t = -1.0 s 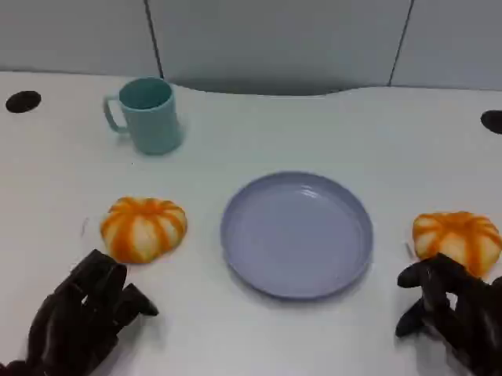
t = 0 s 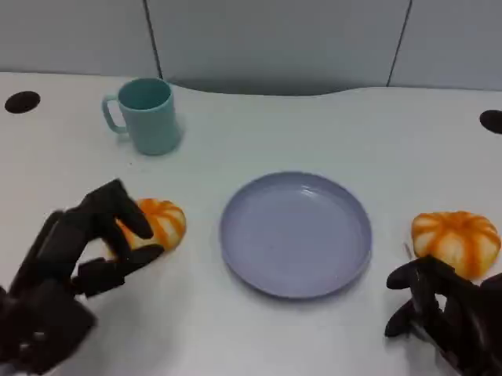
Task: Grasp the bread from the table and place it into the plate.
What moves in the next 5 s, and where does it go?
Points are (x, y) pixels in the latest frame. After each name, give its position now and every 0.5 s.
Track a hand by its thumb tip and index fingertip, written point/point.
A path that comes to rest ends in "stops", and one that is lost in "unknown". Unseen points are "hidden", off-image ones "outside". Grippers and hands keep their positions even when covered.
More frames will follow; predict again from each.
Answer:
orange striped bread: (144, 230) (144, 230) (144, 230) (144, 230) (143, 207) (185, 205) (237, 209) (289, 212) (290, 215) (278, 218) (265, 222)
left robot hand: (160, 249)/(148, 234) (158, 250)/(155, 224) (155, 251)/(162, 213) (153, 252)/(169, 202) (159, 225)/(164, 183) (198, 225)/(208, 183) (246, 231)/(263, 189) (293, 238)/(319, 195) (273, 228)/(285, 183) (236, 215)/(229, 168) (199, 202)/(172, 152)

